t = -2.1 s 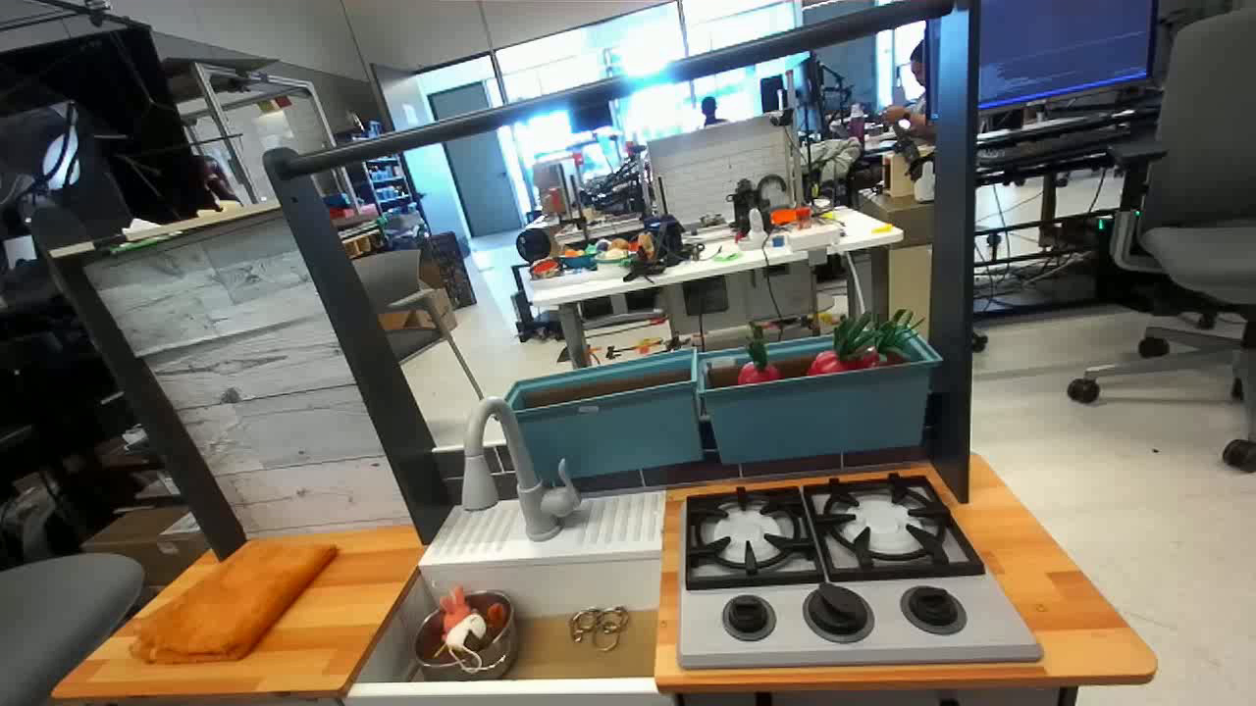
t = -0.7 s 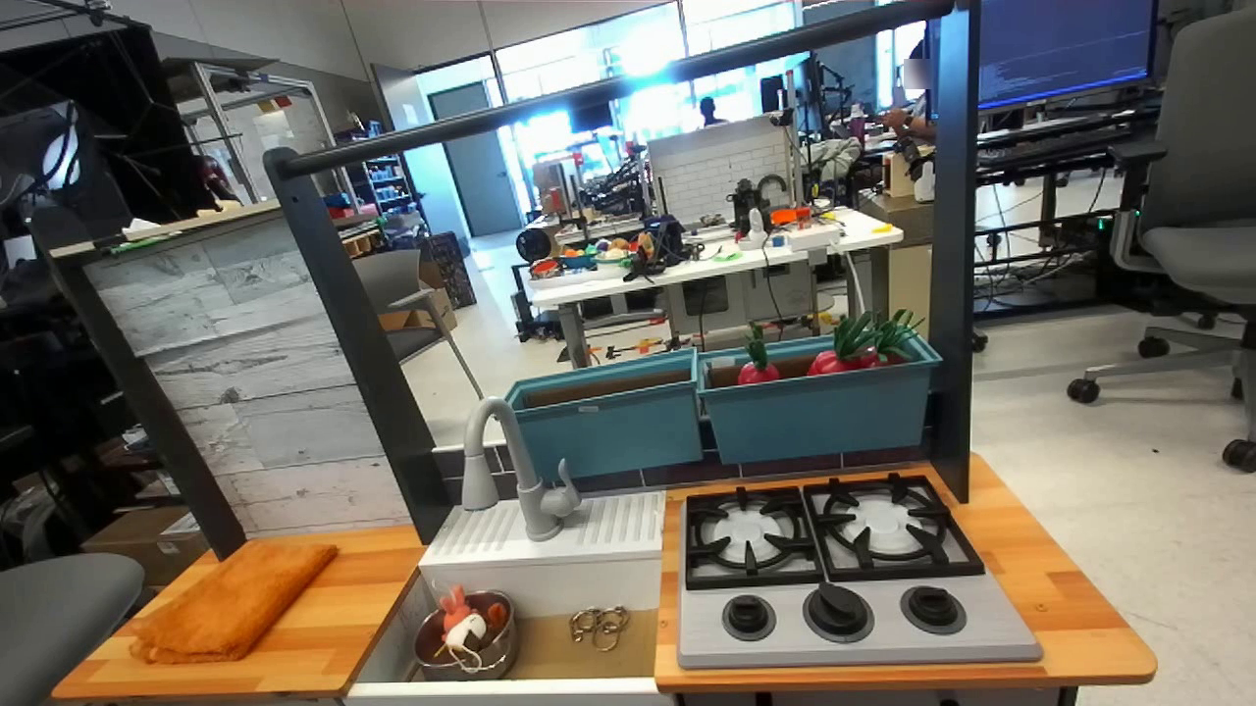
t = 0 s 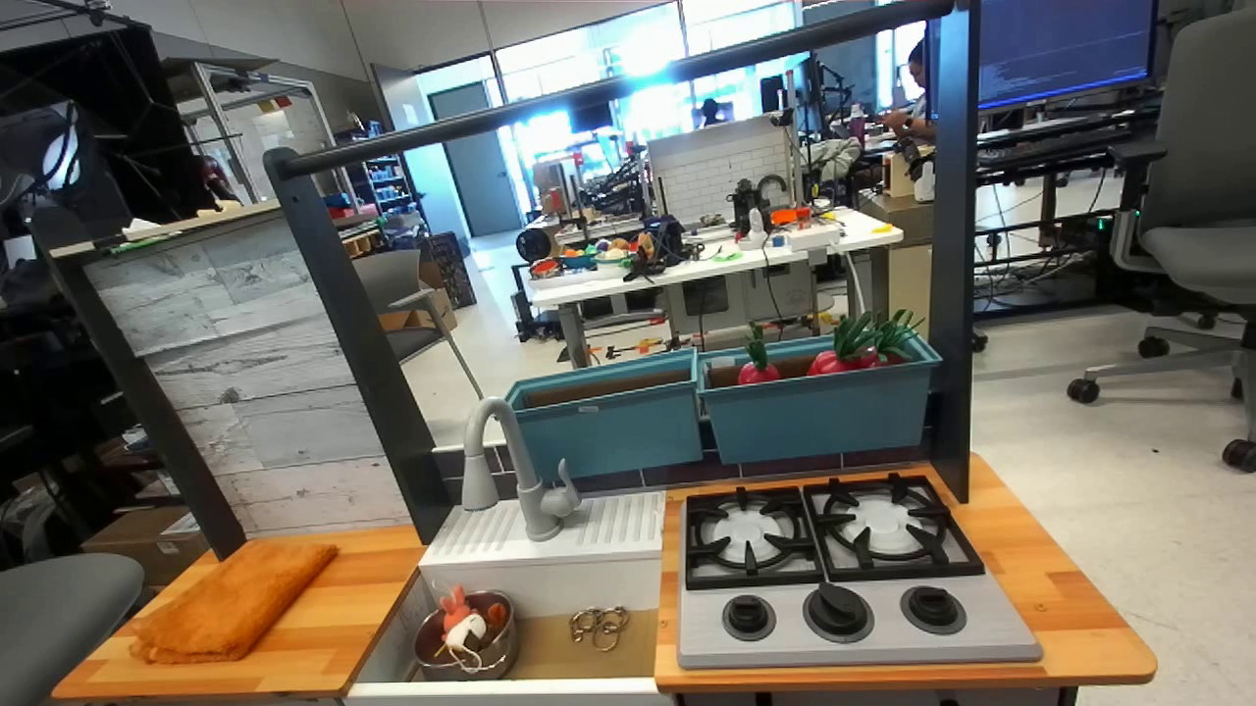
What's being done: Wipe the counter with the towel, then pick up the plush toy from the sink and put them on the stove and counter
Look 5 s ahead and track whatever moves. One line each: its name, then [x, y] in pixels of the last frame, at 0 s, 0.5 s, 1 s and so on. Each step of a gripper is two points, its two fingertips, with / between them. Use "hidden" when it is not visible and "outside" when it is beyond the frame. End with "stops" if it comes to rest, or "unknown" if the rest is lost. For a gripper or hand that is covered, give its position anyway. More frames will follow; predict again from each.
gripper: outside outside outside [4, 383]/outside [18, 422]/outside [42, 452]/outside [79, 440]/outside [208, 500]/[122, 522] [258, 551]/[193, 557] [279, 549]/[217, 553] [288, 595]/[226, 599]

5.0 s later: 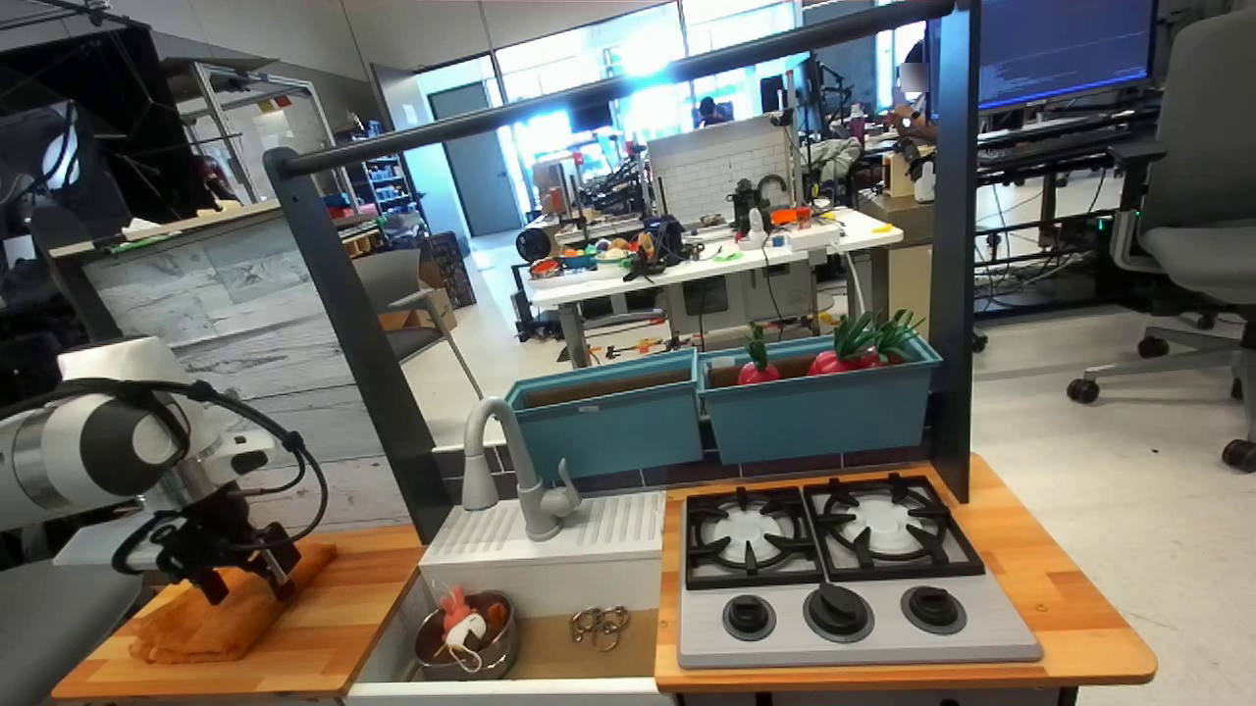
orange towel: [233, 600] [233, 600] [261, 597] [290, 593] [308, 589] [322, 584] [336, 579] [320, 576] [300, 572] [280, 569] [225, 602]
gripper: [288, 595]/[226, 599] [268, 566]/[207, 573] [287, 603]/[227, 612] [323, 595]/[269, 600] [383, 625]/[334, 618] [262, 665]/[199, 669] [369, 574]/[321, 573] [357, 593]/[308, 591] [243, 608]/[187, 617] [325, 562]/[281, 568] [351, 590]/[306, 598]

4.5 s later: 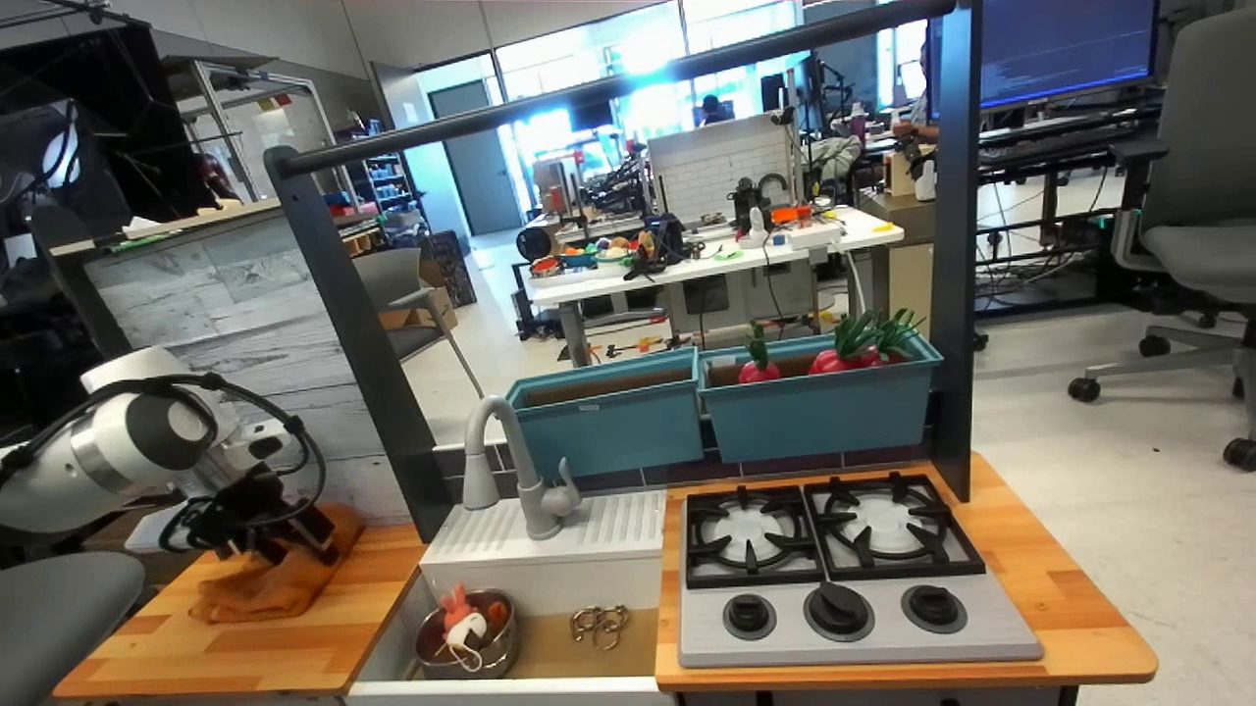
orange towel: [279, 569] [221, 604] [165, 637] [229, 610] [301, 620] [283, 626] [236, 627] stops
gripper: [332, 560]/[289, 566] [347, 593]/[302, 602] [239, 635]/[176, 649] [285, 607]/[229, 622] [376, 608]/[325, 617] [309, 629]/[254, 637] [301, 577]/[248, 582] [322, 549]/[275, 558] [351, 530]/[307, 538] [386, 563]/[342, 570] [457, 600]/[413, 599]

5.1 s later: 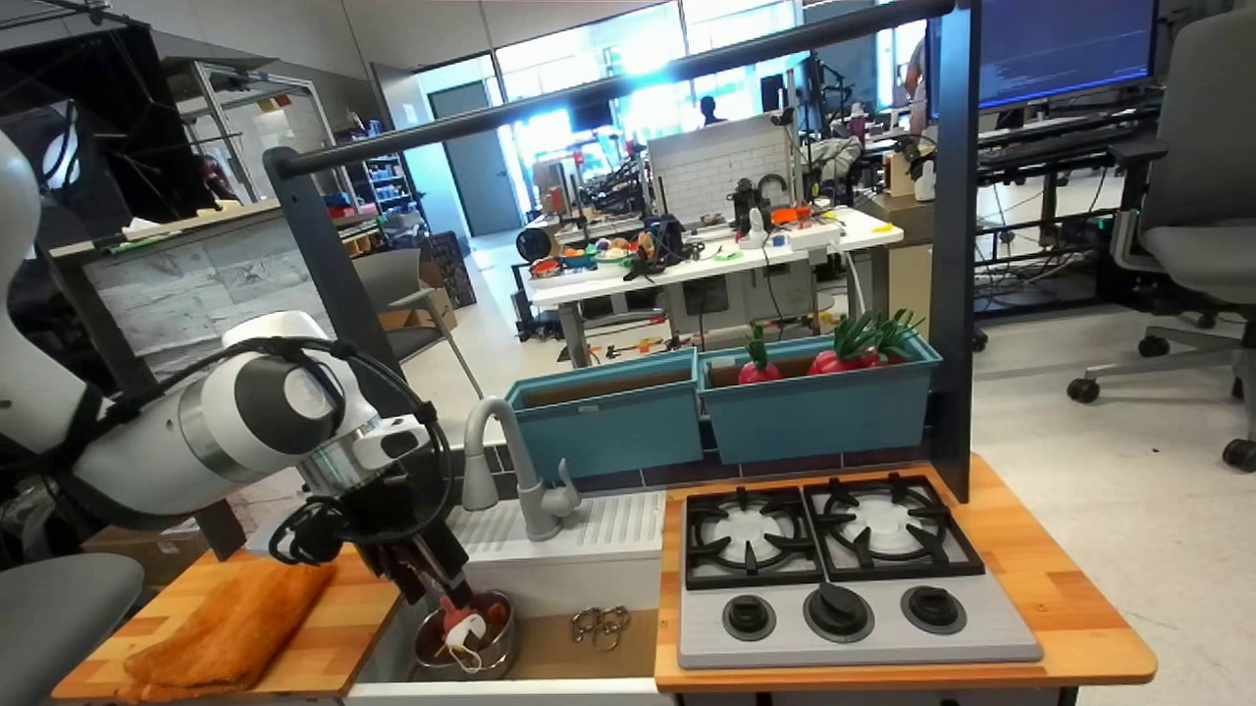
brown and white plush toy: [459, 637] [453, 635] [447, 632] [440, 627] [409, 591] [379, 554] [354, 540] [347, 573] stops
gripper: [465, 601]/[421, 599] [489, 620]/[447, 609] [484, 627]/[452, 617] [472, 630]/[463, 626] [416, 545]/[412, 545] [371, 497]/[367, 496] [373, 525]/[355, 521] [390, 499]/[345, 495] [424, 556]/[380, 552] [471, 597]/[429, 589] [476, 592]/[434, 586]

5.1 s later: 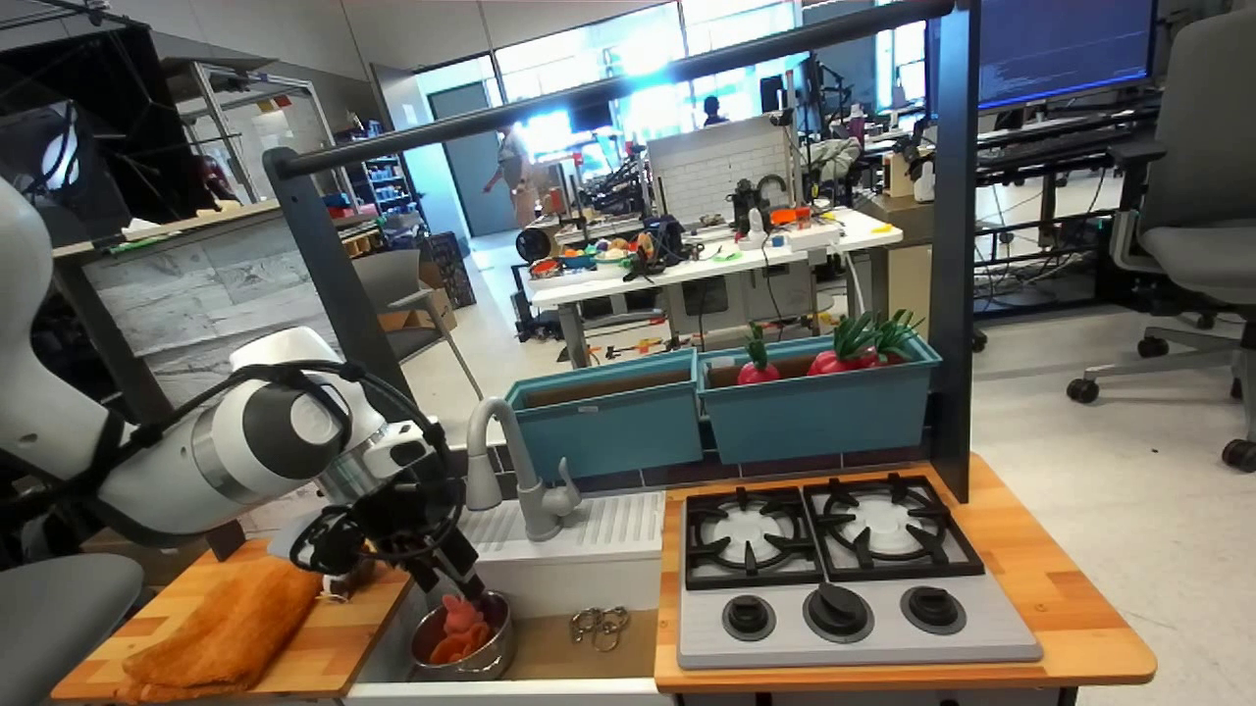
pink plush bunny: [463, 614] [453, 612] [444, 611] [433, 594] [421, 505] [450, 384] [558, 306] [661, 386] [717, 450] [743, 484] [763, 500]
gripper: [477, 592]/[436, 586] [484, 608]/[454, 604] [470, 609]/[463, 608] [419, 573]/[418, 573] [409, 497]/[407, 497] [428, 350]/[427, 350] [543, 266]/[542, 265] [655, 378]/[655, 377] [713, 434]/[713, 432] [723, 452]/[723, 433] [660, 443]/[659, 396]

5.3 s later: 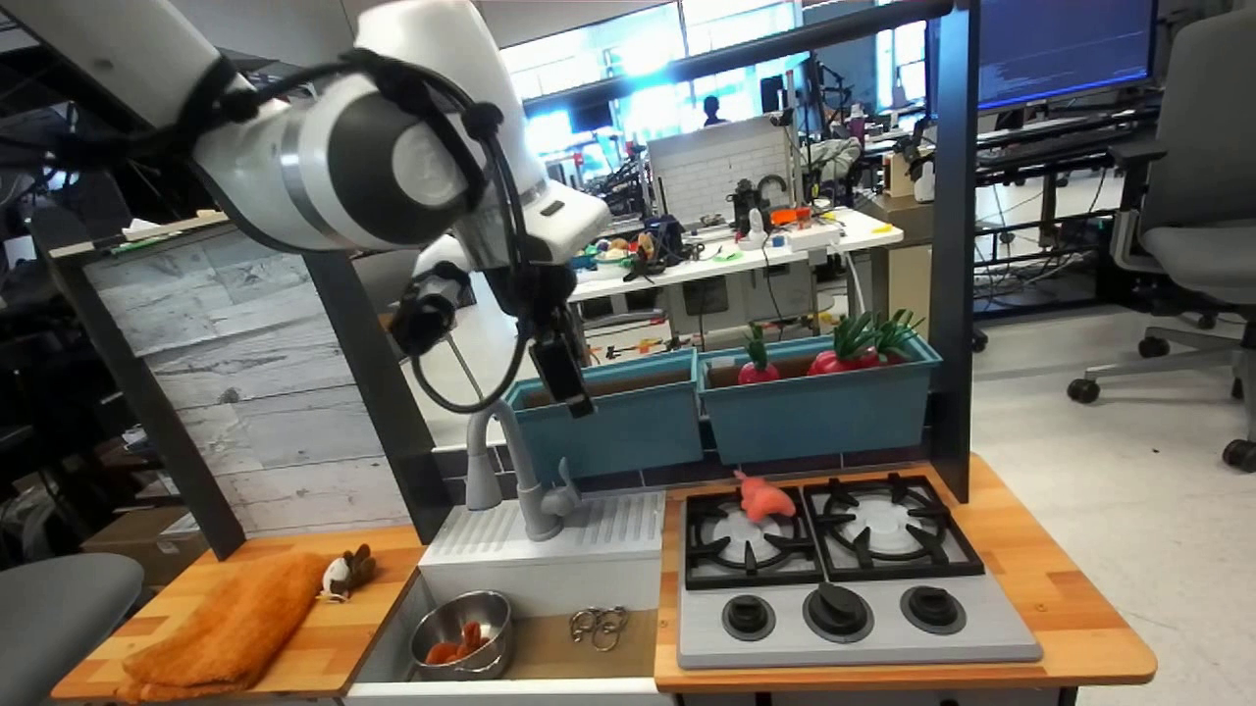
gripper: [588, 413]/[578, 364] [416, 354]/[399, 322] [342, 393]/[308, 368] [354, 426]/[291, 414] [402, 443]/[328, 451] [415, 459]/[347, 465] [436, 531]/[376, 535] [439, 527]/[379, 531] [470, 600]/[421, 598] [496, 647]/[452, 644] [504, 640]/[461, 639]

